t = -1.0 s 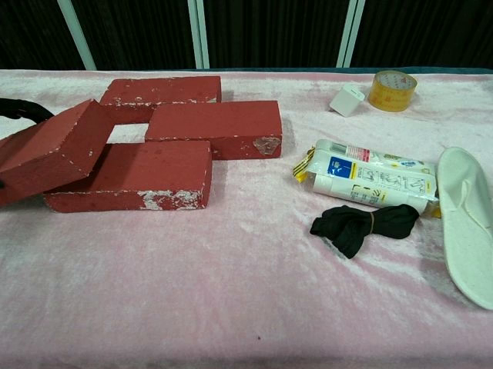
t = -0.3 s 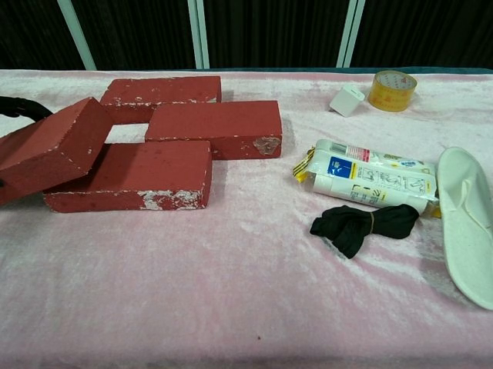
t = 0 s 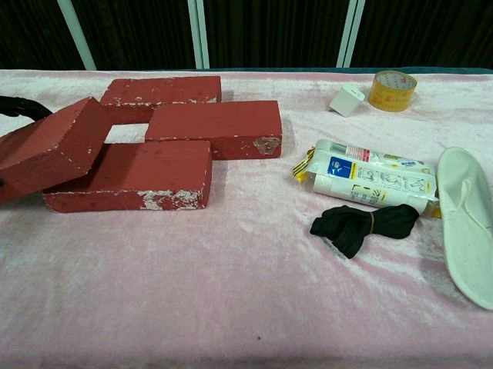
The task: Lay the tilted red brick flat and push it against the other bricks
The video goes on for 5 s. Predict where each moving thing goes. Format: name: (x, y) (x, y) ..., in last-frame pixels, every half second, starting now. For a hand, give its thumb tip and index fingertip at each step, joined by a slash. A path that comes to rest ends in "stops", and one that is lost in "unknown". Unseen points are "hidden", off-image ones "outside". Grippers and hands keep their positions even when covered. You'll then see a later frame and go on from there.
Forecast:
red brick: (38, 151) (29, 98) (46, 75) (59, 95) (63, 103) (68, 111) (70, 113) (72, 118) (73, 118) (75, 119) (76, 122)
black and silver robot hand: (1, 183)/(54, 116) (0, 112)/(32, 68) (16, 95)/(55, 46) (43, 114)/(80, 67) (50, 121)/(89, 75) (57, 129)/(95, 83) (59, 131)/(96, 85) (59, 135)/(99, 90) (61, 135)/(101, 90) (65, 135)/(103, 90) (69, 139)/(105, 92)

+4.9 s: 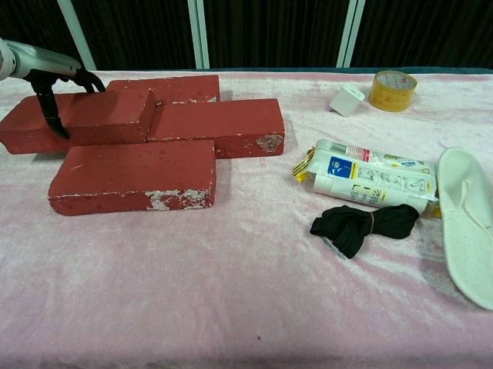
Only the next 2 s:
red brick: (76, 121) (76, 126) (80, 135) stops
black and silver robot hand: (69, 138)/(105, 92) (68, 140)/(105, 91) (65, 135)/(103, 86) (56, 115)/(95, 60) outside

